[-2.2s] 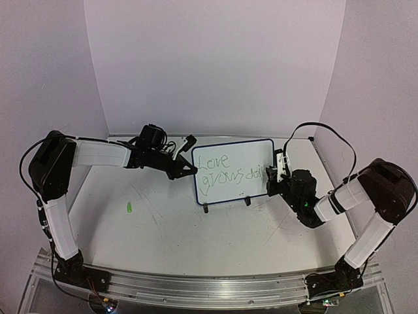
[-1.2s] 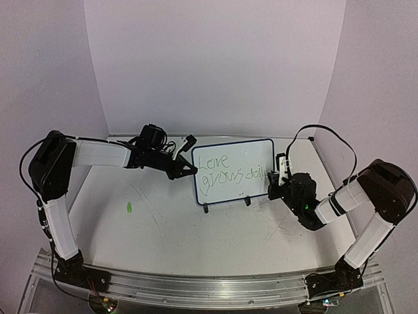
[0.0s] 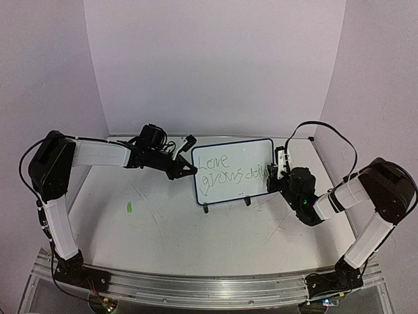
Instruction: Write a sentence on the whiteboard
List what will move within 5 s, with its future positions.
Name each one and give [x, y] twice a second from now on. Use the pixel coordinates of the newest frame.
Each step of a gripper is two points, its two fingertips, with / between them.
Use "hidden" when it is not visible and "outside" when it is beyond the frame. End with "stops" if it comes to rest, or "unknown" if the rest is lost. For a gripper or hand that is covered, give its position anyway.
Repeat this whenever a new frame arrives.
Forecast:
white marker pen: [272, 167] [274, 172] [272, 177] [270, 178] [278, 171] stops
right gripper: [267, 167]/[269, 165] [268, 173]/[270, 170] [266, 178]/[268, 175] [264, 180]/[266, 177] [272, 172]/[273, 169] stops

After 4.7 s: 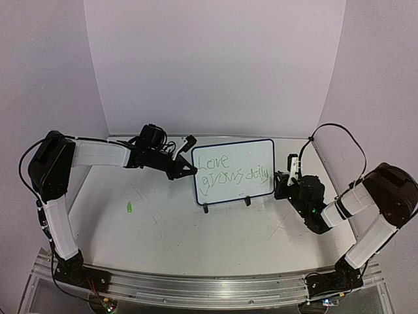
white marker pen: [280, 173] [279, 173] [292, 170] [302, 168] [297, 170] [290, 170] [288, 168] [266, 160] [221, 170] [205, 185] [206, 184]
green marker cap: [129, 207] [129, 207] [129, 207] [129, 207] [129, 207] [130, 207] [130, 208] [160, 204] [189, 205] [193, 207] [192, 207]
left gripper: [197, 169]/[197, 172] [197, 169]/[197, 172] [191, 176]/[190, 180] [183, 180]/[181, 184] [161, 178]/[157, 182] [137, 198]/[126, 200] [135, 204]/[127, 206] [163, 204]/[160, 207] [190, 205]/[189, 210] stops
right gripper: [274, 175]/[276, 171] [272, 175]/[274, 172] [285, 172]/[286, 169] [294, 170]/[296, 167] [290, 173]/[292, 169] [281, 174]/[284, 170] [279, 172]/[282, 168] [257, 164]/[260, 160] [213, 177]/[215, 172] [196, 194]/[197, 189] [197, 192]/[198, 187]

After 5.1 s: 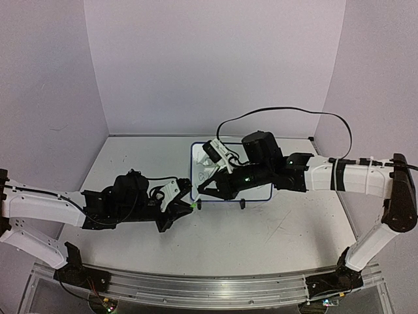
white marker pen: [206, 183] [206, 184] [206, 186] [205, 188] [202, 192] [198, 195] [195, 197] [195, 204] [198, 216] [190, 226] [183, 233]
green marker cap: [192, 207] [192, 207] [191, 208] [190, 209] [189, 211] [187, 211] [184, 212] [184, 219] [186, 232] [178, 239] [170, 245]
left gripper: [192, 207]/[191, 211] [192, 208]/[191, 212] [191, 209]/[190, 213] [191, 210]/[190, 214] [190, 211]/[189, 215] [188, 212]/[187, 216] [186, 212]/[185, 216] [186, 218]/[184, 222] [188, 230]/[186, 234] [181, 237]/[178, 242] [179, 231]/[171, 239]
right gripper: [198, 192]/[199, 187] [197, 192]/[199, 188] [197, 194]/[199, 190] [195, 196]/[197, 192] [193, 201]/[194, 196] [189, 204]/[190, 199] [185, 206]/[186, 202] [211, 194]/[209, 186] [269, 167]/[260, 151] [273, 171]/[265, 156] [279, 168]/[270, 152]

